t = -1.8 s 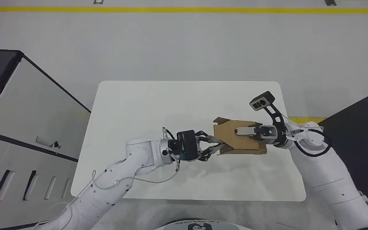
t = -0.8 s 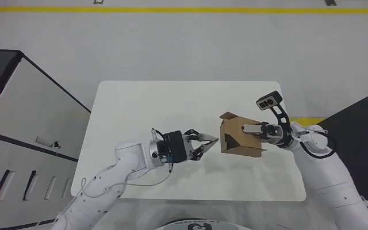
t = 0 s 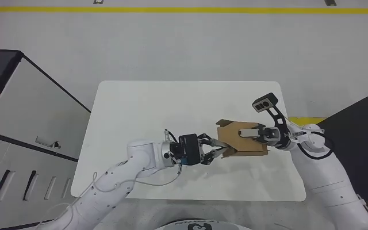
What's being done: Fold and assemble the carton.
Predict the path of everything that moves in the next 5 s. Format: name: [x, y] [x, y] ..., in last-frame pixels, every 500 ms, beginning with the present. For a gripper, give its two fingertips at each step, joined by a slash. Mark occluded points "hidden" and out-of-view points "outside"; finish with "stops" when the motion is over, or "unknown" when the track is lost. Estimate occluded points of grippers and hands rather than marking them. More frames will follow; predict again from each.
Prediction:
robot's left gripper: [230, 145]/[230, 145] [228, 140]/[228, 140] [221, 138]/[221, 138] [233, 151]/[233, 151] [235, 152]/[235, 153] [235, 149]/[235, 150] [227, 146]/[228, 146] [227, 147]/[227, 148] [228, 151]/[228, 151] [231, 151]/[231, 151] [231, 153]/[231, 153]
robot's right gripper: [237, 135]/[236, 135] [238, 133]/[237, 133] [242, 131]/[242, 131] [240, 133]/[239, 133] [237, 135]/[236, 135] [237, 135]/[237, 135] [243, 132]/[243, 132] [242, 131]/[241, 131] [243, 123]/[242, 123] [241, 133]/[241, 133] [239, 137]/[239, 137]

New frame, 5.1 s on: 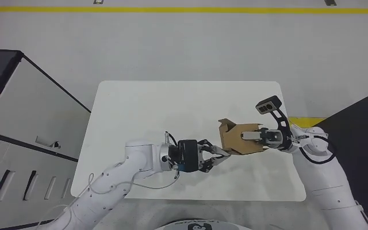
robot's right gripper: [239, 137]/[239, 137] [238, 137]/[238, 137] [237, 139]/[237, 139] [239, 138]/[239, 138] [235, 142]/[235, 142] [236, 140]/[236, 140] [232, 140]/[232, 140] stops

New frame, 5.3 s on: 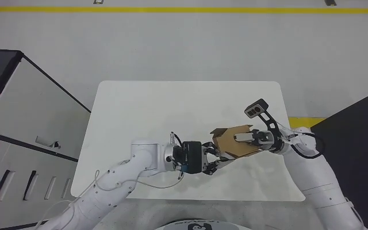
brown cardboard carton: [236, 143] [236, 144] [241, 143] [241, 146] [241, 149] stops
robot's left gripper: [236, 158]/[236, 158] [235, 153]/[235, 153] [223, 139]/[223, 139] [222, 129]/[222, 130] [230, 137]/[230, 138] [234, 142]/[234, 143] [235, 142]/[235, 142] [232, 139]/[232, 139] [234, 140]/[235, 141] [237, 143]/[237, 143] [237, 146]/[237, 146]
robot's right gripper: [232, 140]/[232, 140] [233, 140]/[232, 140] [241, 137]/[240, 137] [240, 141]/[240, 141] [240, 142]/[239, 142] [240, 141]/[239, 141] [239, 140]/[239, 140] [238, 137]/[238, 137] stops

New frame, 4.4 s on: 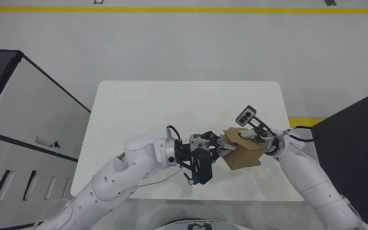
robot's left gripper: [237, 144]/[237, 144] [237, 145]/[237, 146] [238, 147]/[238, 148] [237, 147]/[237, 148] [239, 150]/[238, 150] [237, 148]/[237, 148] [239, 152]/[239, 152] [237, 151]/[237, 151] [239, 152]/[239, 152] [239, 153]/[239, 154] [237, 148]/[237, 148]

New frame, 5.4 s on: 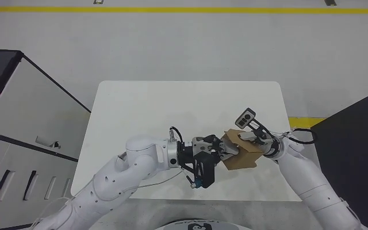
robot's left gripper: [239, 148]/[239, 149] [236, 145]/[236, 145] [229, 136]/[230, 137] [232, 140]/[232, 140] [232, 137]/[232, 137] [236, 148]/[236, 149] [238, 149]/[238, 150] [236, 147]/[236, 147] [236, 147]/[236, 147] [236, 146]/[236, 147] [234, 149]/[234, 150]

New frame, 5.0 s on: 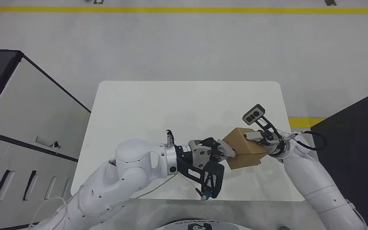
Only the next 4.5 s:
robot's left gripper: [234, 149]/[234, 150] [240, 151]/[239, 151] [241, 151]/[241, 151] [243, 152]/[242, 152] [244, 151]/[244, 151] [245, 150]/[245, 151] [242, 146]/[242, 147] [239, 146]/[239, 146] [242, 150]/[242, 151] [246, 154]/[246, 154]

